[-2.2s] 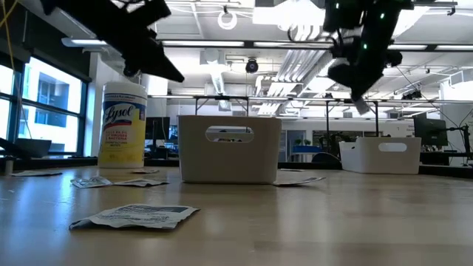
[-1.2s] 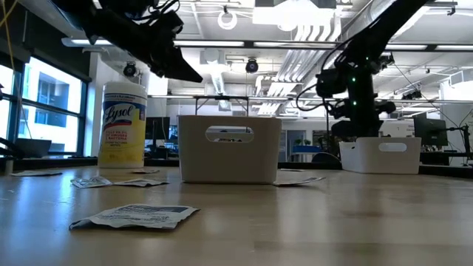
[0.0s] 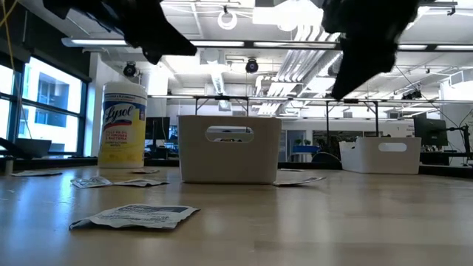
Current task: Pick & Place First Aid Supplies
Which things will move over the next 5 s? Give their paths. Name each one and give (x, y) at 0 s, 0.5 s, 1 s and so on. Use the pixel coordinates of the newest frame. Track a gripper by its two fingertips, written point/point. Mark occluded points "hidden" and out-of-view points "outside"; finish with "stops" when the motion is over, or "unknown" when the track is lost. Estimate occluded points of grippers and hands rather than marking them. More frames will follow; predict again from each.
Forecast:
small white sachet: (298, 182) (298, 182) (298, 182) (298, 182) (296, 182) (290, 184) (325, 168) (361, 129) (372, 124) hidden hidden
robot's left gripper: (196, 51)/(196, 51) (172, 45)/(172, 44) (169, 54)/(168, 54) (166, 58)/(166, 58) (166, 58)/(166, 58) (166, 60)/(166, 60) (162, 65)/(162, 65) stops
robot's right gripper: (332, 98)/(334, 99) (315, 165)/(327, 168) (313, 174)/(327, 178) (309, 173)/(319, 176) (308, 186)/(321, 190) (300, 181)/(305, 183) (332, 166)/(332, 166) (375, 106)/(375, 106) (377, 107)/(377, 107) (376, 139)/(376, 139) (372, 131)/(379, 128)

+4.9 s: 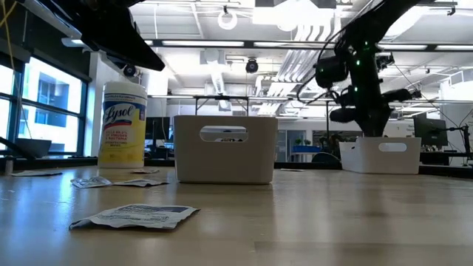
small white sachet: hidden hidden hidden hidden hidden hidden (443, 177) (413, 182) stops
robot's right gripper: (373, 139)/(379, 137) (387, 107)/(392, 107) outside outside outside outside (436, 165)/(436, 165) (420, 182)/(420, 182) (420, 180)/(421, 179) (396, 160)/(390, 160) (401, 182)/(395, 178)

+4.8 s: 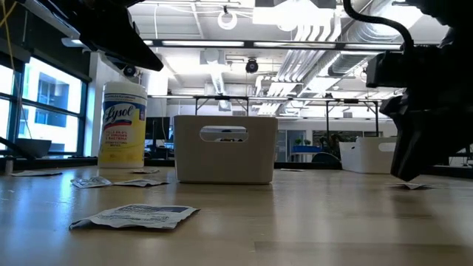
small white sachet: (411, 185) (411, 185) (411, 185) (411, 185) (411, 185) (412, 185) (399, 160) (379, 110) (366, 130) hidden hidden
robot's right gripper: (401, 179)/(394, 176) (380, 171)/(376, 168) (398, 172)/(397, 168) (408, 184)/(413, 175) (394, 185)/(402, 178) (405, 202)/(408, 200) (394, 167)/(394, 167) (377, 93)/(377, 93) (364, 119)/(364, 119) (368, 153)/(368, 153) (349, 129)/(356, 129)

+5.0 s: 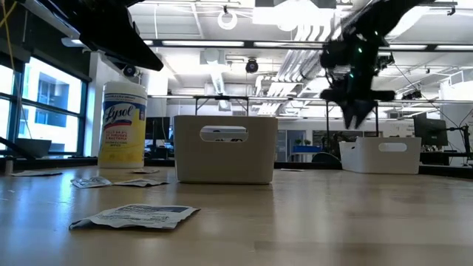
small white sachet: (292, 170) (292, 170) (292, 170) (292, 170) (295, 170) (302, 171) (310, 172) (314, 173) (316, 173) (316, 173) (323, 173)
robot's right gripper: (349, 129)/(356, 129) (283, 133)/(290, 135) (286, 162)/(293, 163) (307, 171)/(312, 170) (282, 165)/(288, 165) (304, 168)/(306, 167) (301, 164)/(303, 161) (294, 171)/(300, 169) (309, 177)/(311, 175) (301, 159)/(307, 156) (307, 174)/(313, 171)

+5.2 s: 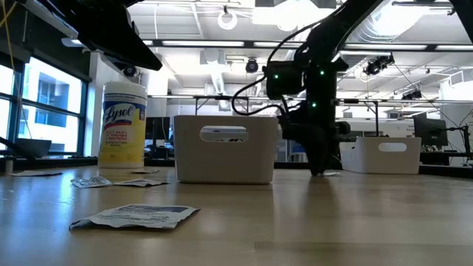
small white sachet: (327, 174) (336, 175) (336, 176) (336, 176) (337, 174) (338, 171) (346, 142) (367, 115) hidden hidden hidden
robot's right gripper: (317, 176)/(322, 174) (317, 163)/(326, 160) (316, 166)/(327, 164) (317, 176)/(329, 174) (322, 177)/(324, 177) (328, 163)/(328, 163) (332, 127)/(332, 127) (359, 108)/(359, 108) (369, 150)/(370, 150) (363, 124)/(372, 124) (373, 109)/(378, 118)

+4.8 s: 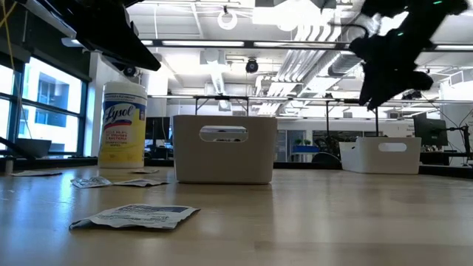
robot's right gripper: (360, 105)/(368, 109) (449, 86)/(438, 102) outside outside outside outside outside outside outside outside (354, 86)/(354, 86)

